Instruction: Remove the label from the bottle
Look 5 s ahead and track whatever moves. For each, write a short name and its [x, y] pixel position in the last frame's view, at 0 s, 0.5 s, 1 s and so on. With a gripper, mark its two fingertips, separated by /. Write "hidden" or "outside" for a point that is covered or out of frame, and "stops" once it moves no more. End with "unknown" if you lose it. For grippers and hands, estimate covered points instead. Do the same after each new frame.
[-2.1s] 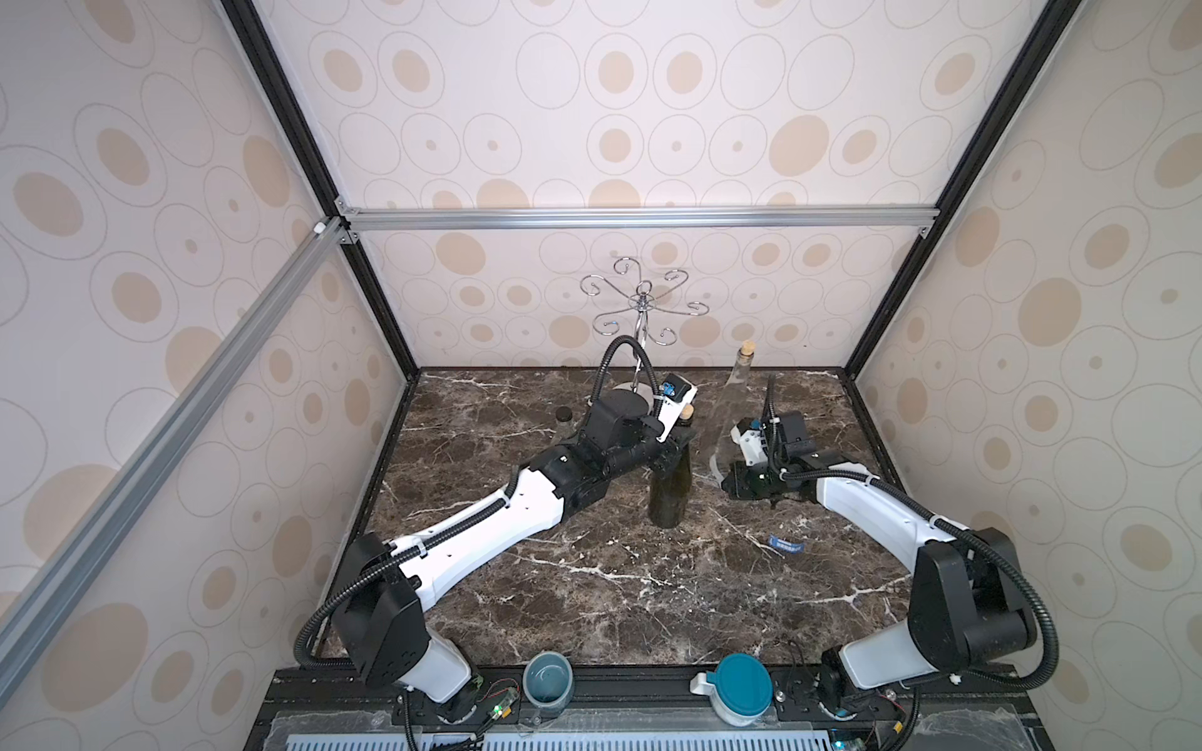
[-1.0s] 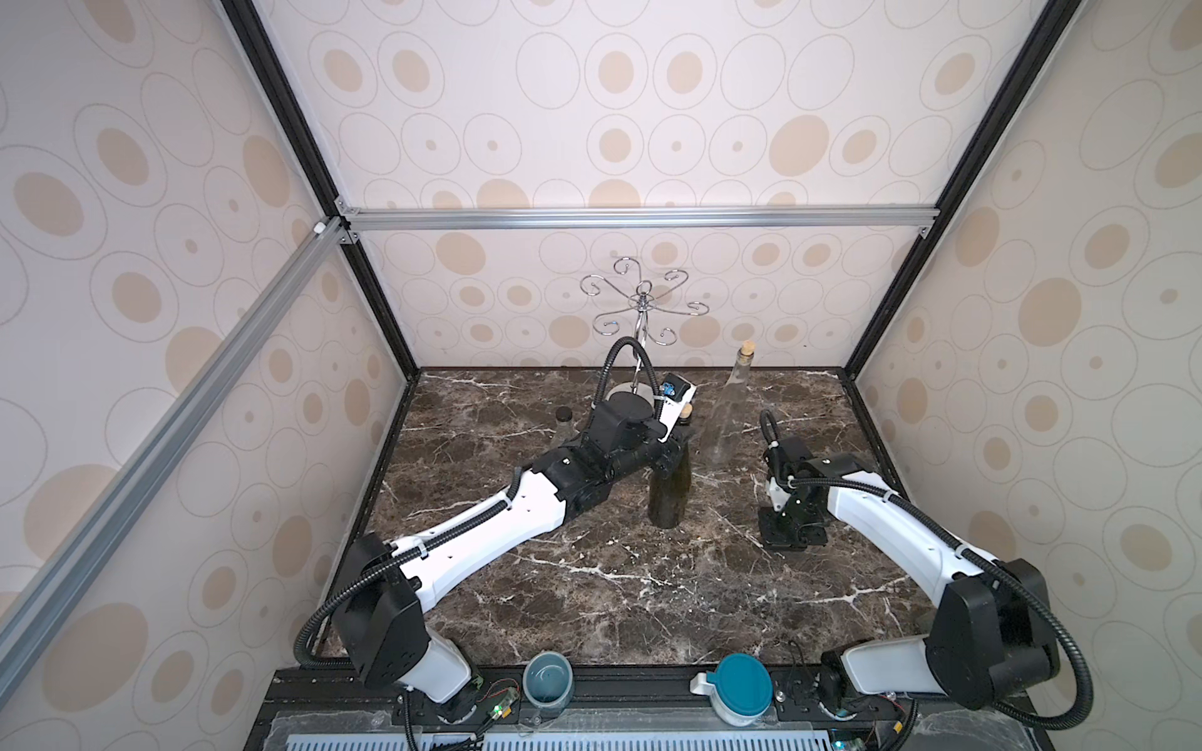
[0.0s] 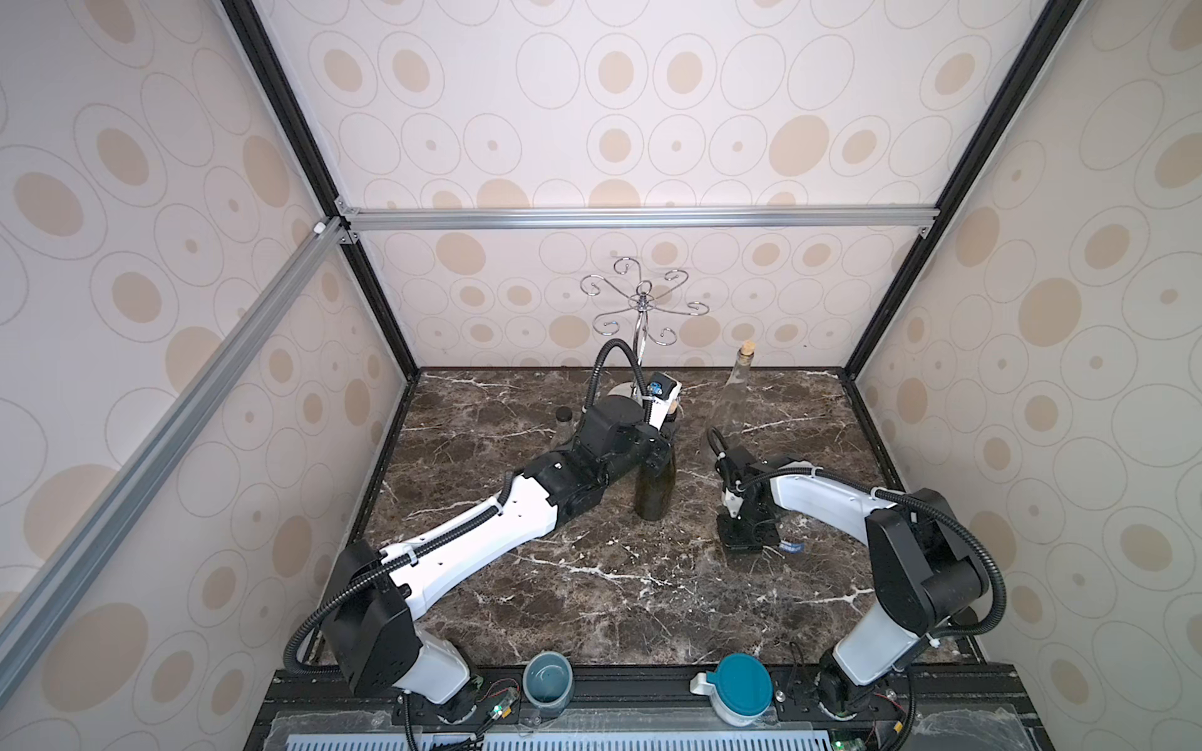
dark green wine bottle: [655, 471] [655, 471] [655, 471] [654, 471] [649, 466] [640, 452] [640, 436] stops
robot's left gripper: [665, 416]/[676, 422] [665, 416]/[676, 422] [664, 416]/[676, 422] [664, 416]/[675, 422] [657, 411]/[669, 417] [645, 394]/[656, 399] [646, 377]/[657, 381] [651, 373]/[663, 378] [643, 354]/[676, 367] [621, 338]/[669, 354] [594, 345]/[647, 361]
robot's right gripper: [734, 556]/[735, 556] [726, 556]/[731, 555] [717, 554]/[730, 553] [715, 543]/[733, 544] [719, 528]/[739, 528] [727, 512]/[750, 512] [729, 509]/[754, 509] [734, 506]/[758, 508] [734, 504]/[759, 506] [733, 486]/[761, 487] [718, 469]/[758, 471]

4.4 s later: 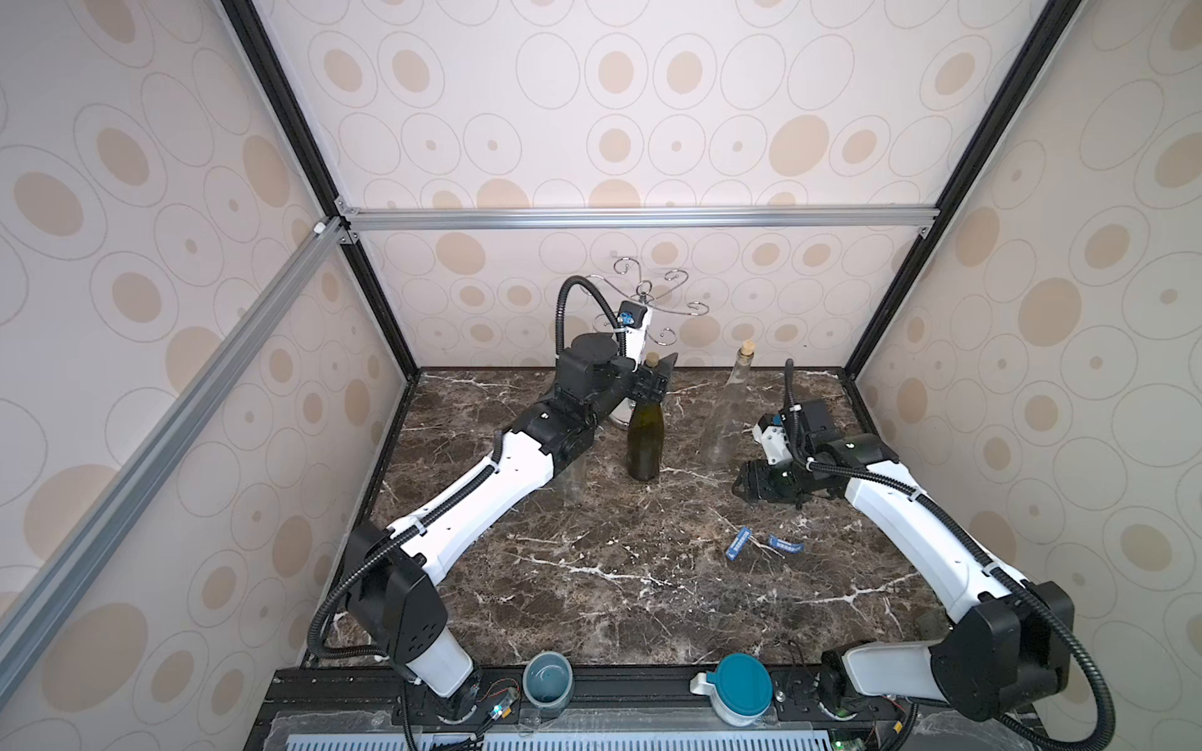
clear bottle with black cap: [567, 467] [567, 467] [567, 467] [567, 467] [567, 467] [567, 467] [567, 467] [569, 468] [577, 471] [605, 485] [622, 501]
robot's left gripper: [628, 338]/[672, 354] [601, 345]/[653, 362] [544, 352]/[598, 364] [537, 405]/[586, 418] [551, 415]/[596, 429] [550, 411]/[591, 422] [558, 414]/[585, 420] [567, 412]/[579, 414] [569, 410]/[582, 411] [604, 425]/[618, 427] [622, 446]/[635, 449]
robot's right gripper: [734, 490]/[761, 491] [719, 470]/[758, 472] [710, 471]/[748, 472] [708, 476]/[746, 475] stops

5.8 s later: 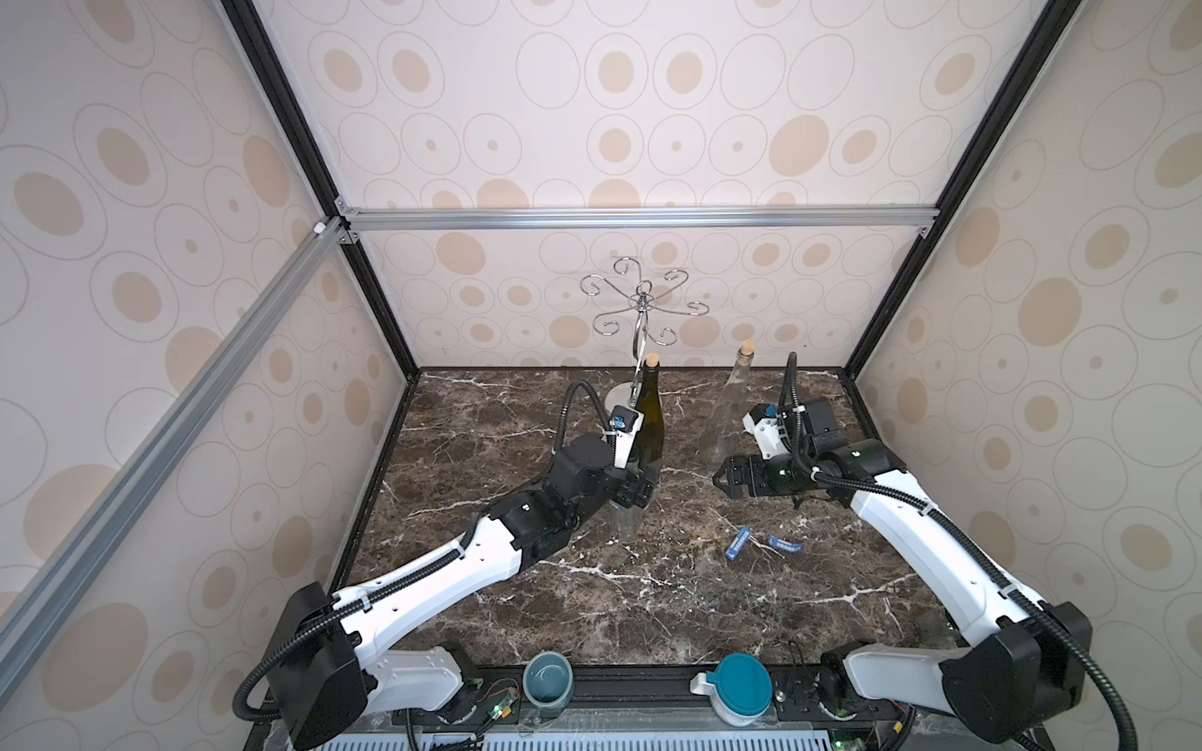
clear bottle with black cap: [627, 503] [627, 503] [627, 503] [627, 502] [620, 494] [602, 478] [613, 484] [627, 496] stops
blue label strip: [614, 503] [614, 503] [614, 503] [615, 503] [609, 496] [595, 479] [610, 485] [622, 499] stops
robot's left gripper: [617, 439]/[660, 459] [615, 428]/[649, 458] [626, 432]/[650, 467] [636, 447]/[648, 466] [635, 442]/[641, 450] [595, 410]/[607, 414] [605, 428]/[619, 429] [623, 441]/[636, 443] [616, 437]/[655, 442] [601, 417]/[648, 440] [616, 431]/[646, 461]
robot's right gripper: [715, 481]/[755, 479] [716, 480]/[756, 478] [717, 481]/[757, 479] [718, 481]/[759, 479] [719, 481]/[759, 479] [716, 480]/[756, 477] [709, 477]/[746, 475] [709, 477]/[746, 476] [711, 478]/[748, 477] [707, 480]/[741, 478] [694, 491]/[726, 486]

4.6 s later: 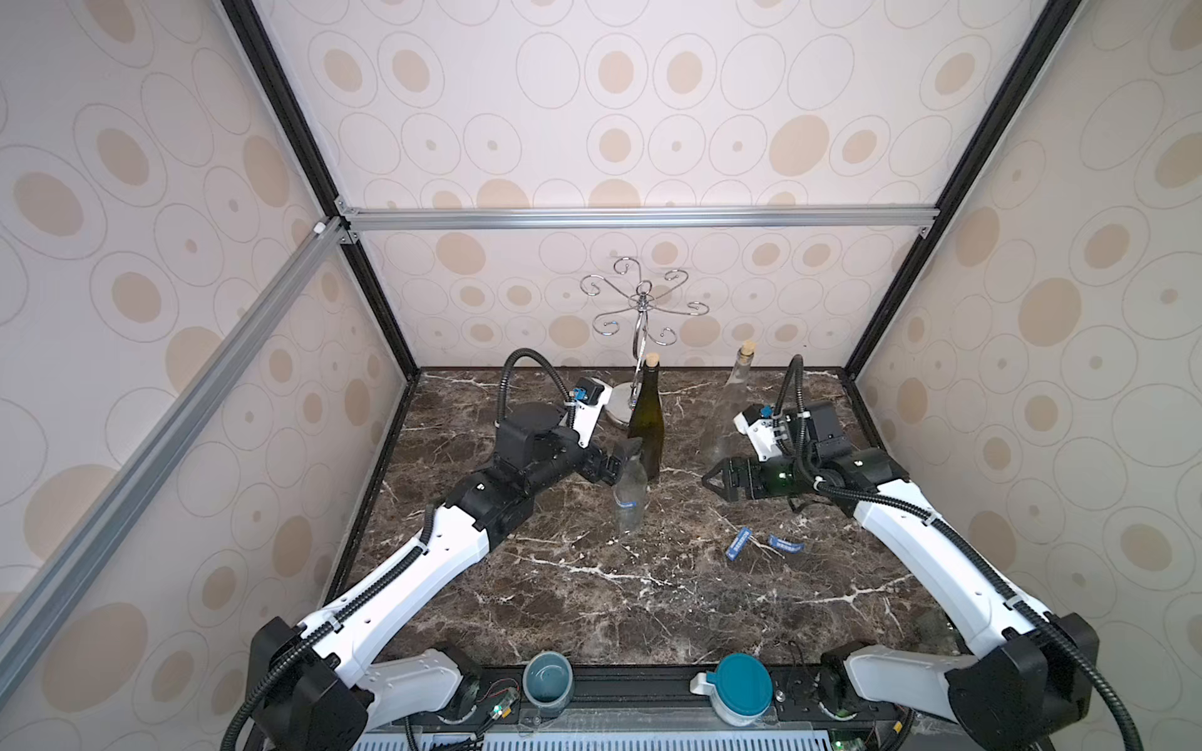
robot's left gripper: [598, 414]/[640, 439] [620, 437]/[647, 466] [627, 439]/[648, 462] [630, 441]/[644, 456] [618, 430]/[628, 437] [623, 418]/[635, 424] [623, 419]/[636, 422] [625, 432]/[640, 434] [614, 427]/[664, 440] [614, 413]/[652, 442] [632, 426]/[656, 453]

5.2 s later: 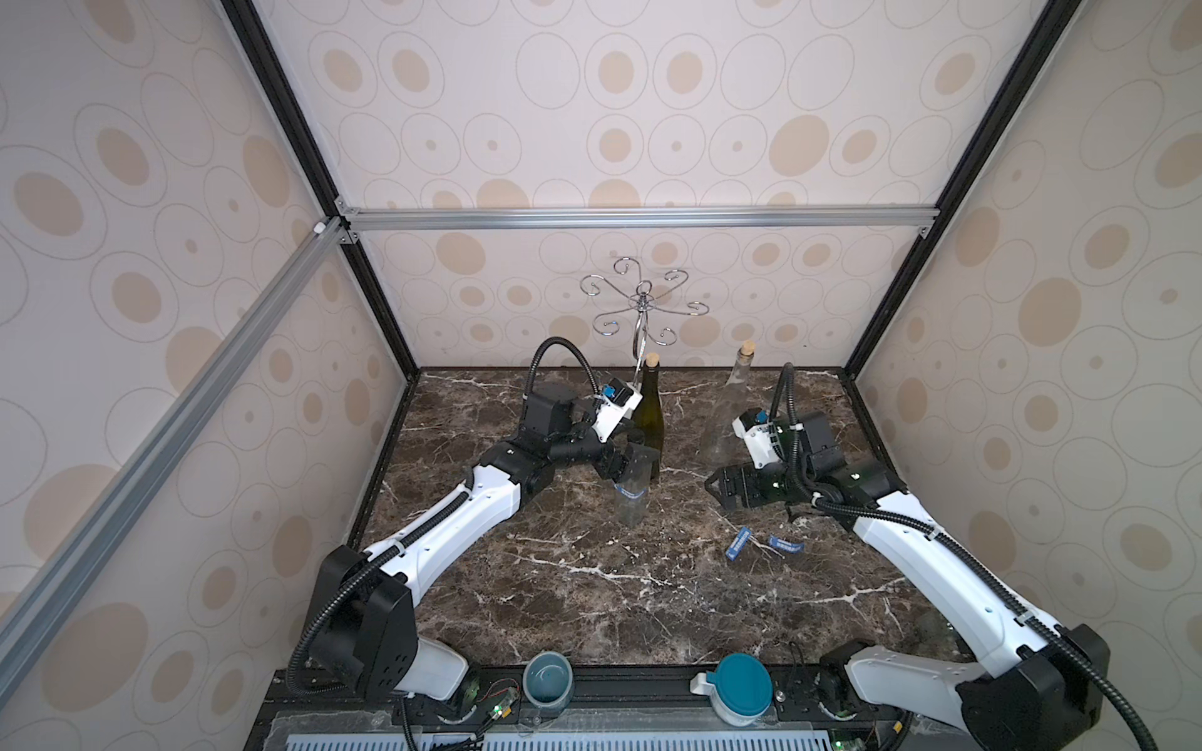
robot's left gripper: [634, 427]/[656, 451] [638, 427]/[654, 443] [640, 430]/[648, 438] [633, 422]/[644, 428] [622, 417]/[636, 419] [627, 432]/[640, 433] [622, 434]/[663, 442] [618, 424]/[662, 449] [618, 424]/[652, 452] stops

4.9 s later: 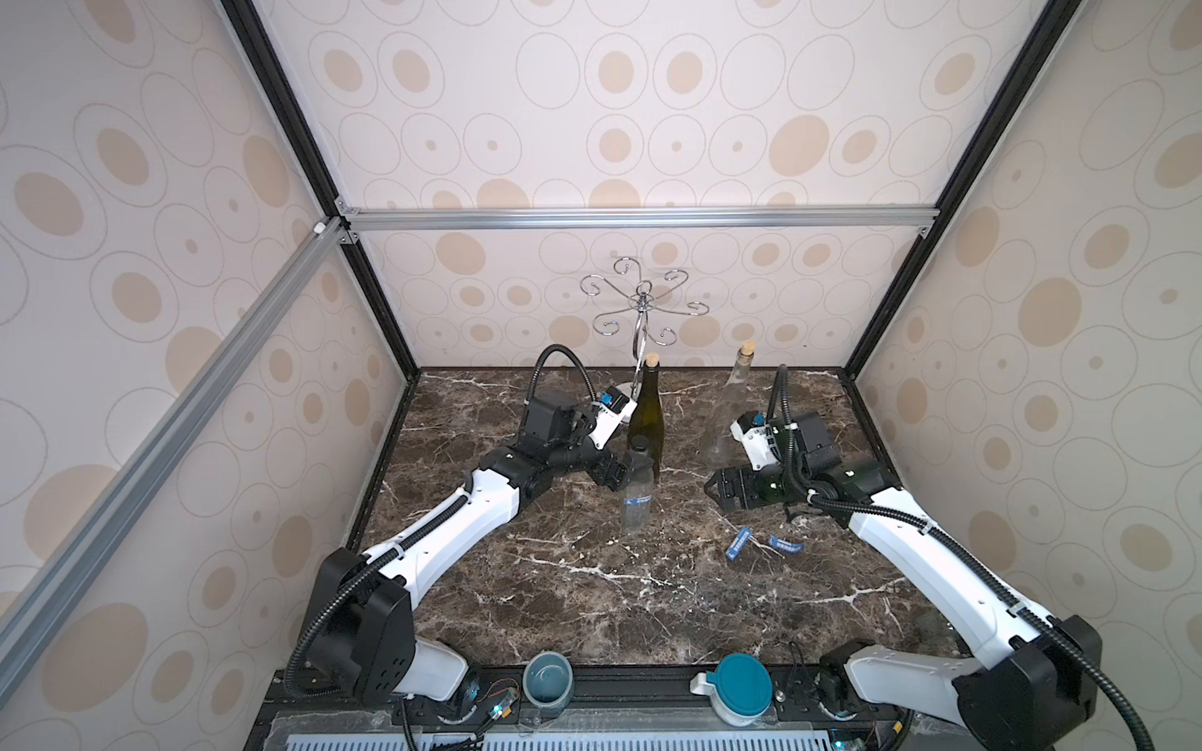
robot's left gripper: [622, 434]/[650, 460] [632, 436]/[652, 456] [636, 431]/[645, 439] [621, 429]/[634, 432] stops
robot's right gripper: [707, 488]/[745, 480] [708, 486]/[746, 479] [708, 486]/[746, 478] [683, 496]/[715, 485] [642, 504]/[667, 493] [624, 502]/[644, 494] [627, 493]/[641, 488] [640, 486]/[655, 482] [632, 489]/[647, 484] [628, 495]/[638, 491] [631, 490]/[633, 490]

